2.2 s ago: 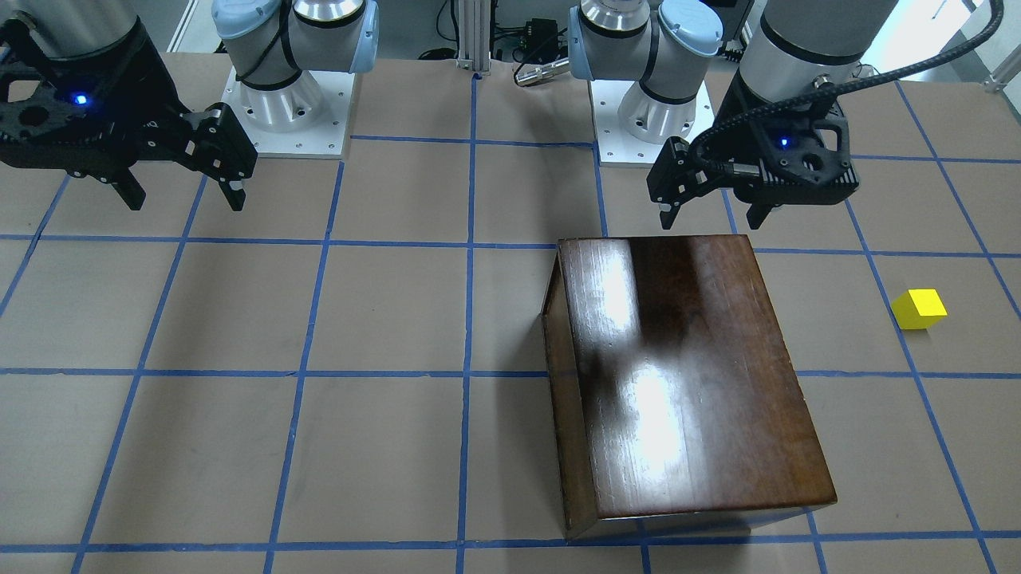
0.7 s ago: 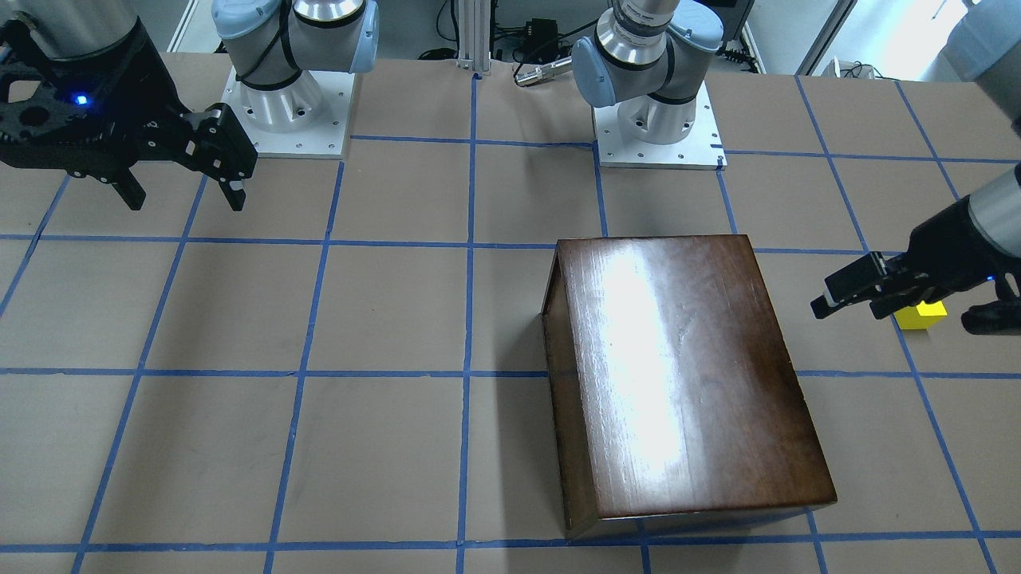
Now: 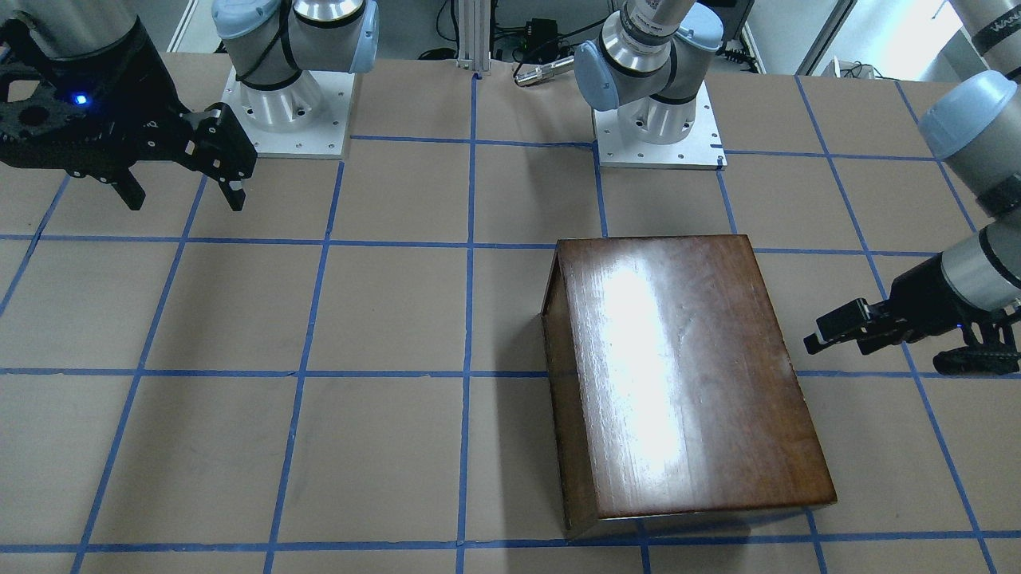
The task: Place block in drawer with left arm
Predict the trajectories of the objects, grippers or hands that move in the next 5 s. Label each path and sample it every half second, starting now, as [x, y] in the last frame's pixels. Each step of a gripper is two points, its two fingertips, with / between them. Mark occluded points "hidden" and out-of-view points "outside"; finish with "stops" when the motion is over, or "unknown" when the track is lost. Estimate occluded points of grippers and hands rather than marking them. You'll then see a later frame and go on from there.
wooden drawer: hidden hidden hidden hidden [691, 373] [706, 373] [728, 372] [747, 371] [765, 370] [772, 370] [774, 370]
robot's left gripper: [852, 349]/[803, 348] [834, 359]/[788, 357] [825, 367]/[780, 364] [822, 372]/[778, 369] [825, 375]/[780, 372] [849, 373]/[802, 371] [870, 370]/[823, 370] [890, 365]/[844, 365] [903, 360]/[859, 361] [906, 359]/[862, 360] [914, 358]/[870, 359]

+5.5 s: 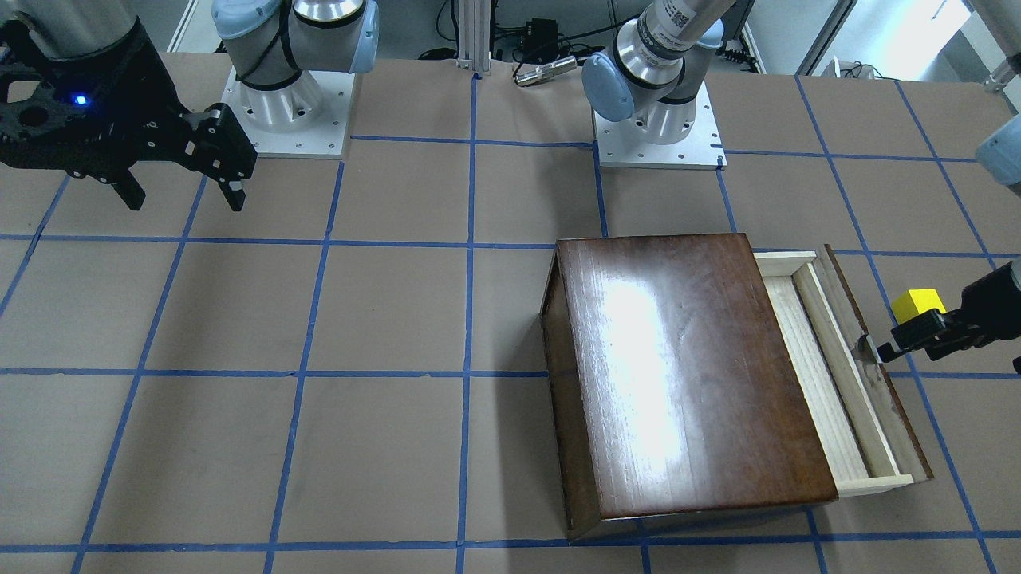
yellow block: [919, 308] [919, 308] [919, 308] [919, 308] [919, 308] [919, 308] [918, 308] [917, 308] [916, 308] [930, 304] [952, 297]
robot's left gripper: [924, 355]/[880, 356] [981, 321]/[929, 311] [998, 300]/[946, 266] [980, 311]/[934, 271] [961, 314]/[926, 272] [947, 320]/[918, 279] [940, 325]/[914, 282] [931, 329]/[908, 286] [924, 329]/[903, 291] [921, 327]/[904, 295] [934, 321]/[919, 296]

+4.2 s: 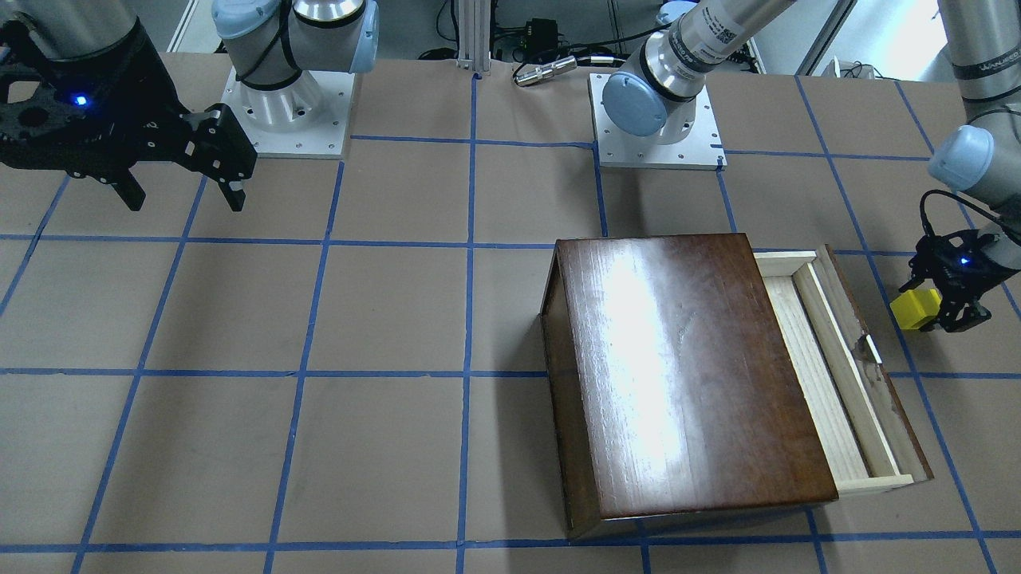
yellow block: [916, 308] [938, 301] [960, 295] [942, 298] [906, 305] [873, 315] [846, 328] [826, 340] [818, 349] [810, 357] [810, 357]
robot's left gripper: [922, 329]/[903, 292] [919, 325]/[906, 299] [953, 318]/[936, 293] [988, 310]/[969, 281] [943, 320]/[922, 286] [867, 340]/[847, 305] [839, 355]/[822, 319] [828, 363]/[815, 327] [821, 369]/[808, 333] [814, 374]/[797, 333] [827, 376]/[805, 325]

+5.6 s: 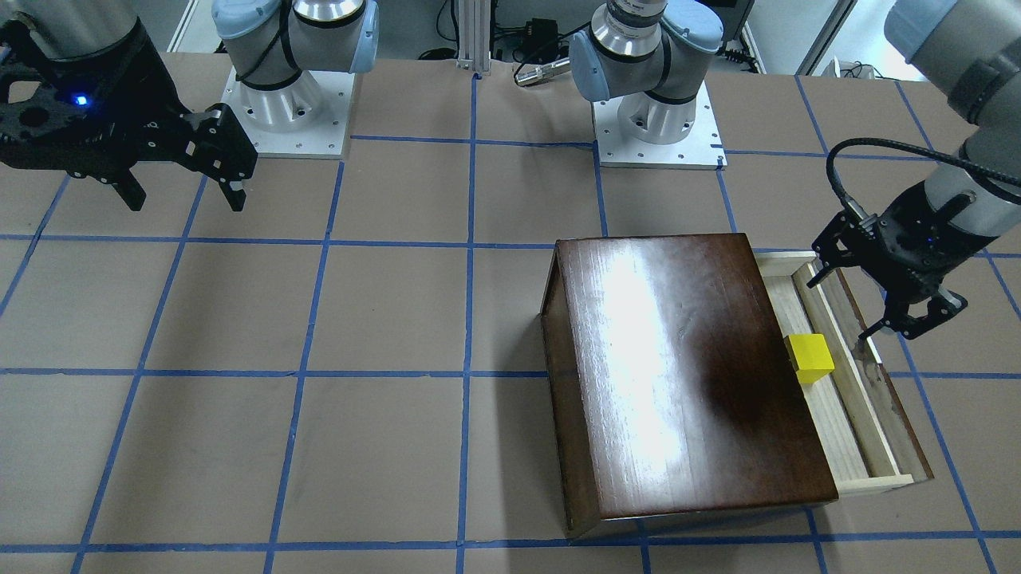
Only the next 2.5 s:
robot's left gripper: [859, 336]/[813, 288] [818, 304]/[759, 269] [752, 287]/[681, 267] [733, 245]/[653, 239] [762, 233]/[679, 234] [756, 231]/[674, 231]

